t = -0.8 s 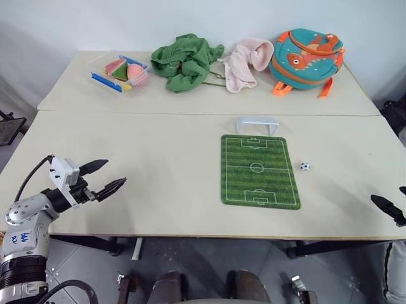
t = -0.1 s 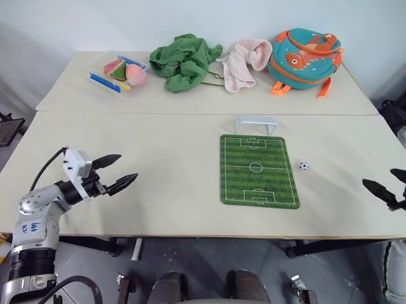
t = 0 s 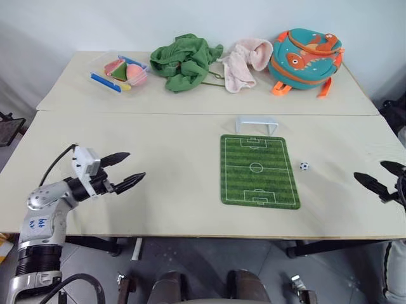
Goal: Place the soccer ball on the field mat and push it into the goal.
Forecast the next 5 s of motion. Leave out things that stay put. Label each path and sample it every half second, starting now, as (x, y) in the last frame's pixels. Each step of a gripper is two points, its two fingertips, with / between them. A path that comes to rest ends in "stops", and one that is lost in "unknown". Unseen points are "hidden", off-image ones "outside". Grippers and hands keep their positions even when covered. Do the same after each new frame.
small black-and-white soccer ball: (304, 167) (305, 167) (306, 167) (309, 165) (291, 167) (269, 184) (260, 195) (259, 194) (262, 193) (263, 193) (263, 183)
left gripper: (131, 153)/(146, 173) (150, 161)/(161, 185) (169, 168)/(176, 196) (176, 171)/(182, 200) (176, 171)/(182, 201) (177, 175)/(182, 206) (178, 177)/(182, 208) (178, 174)/(182, 205) stops
right gripper: (354, 174)/(380, 163) (328, 172)/(351, 160) (303, 170)/(321, 158) (297, 167)/(308, 159) (282, 169)/(287, 162) (261, 189)/(262, 179) (253, 201)/(253, 187) (250, 202)/(251, 184) (250, 196)/(251, 178) (252, 193)/(252, 183) (260, 189)/(260, 186)

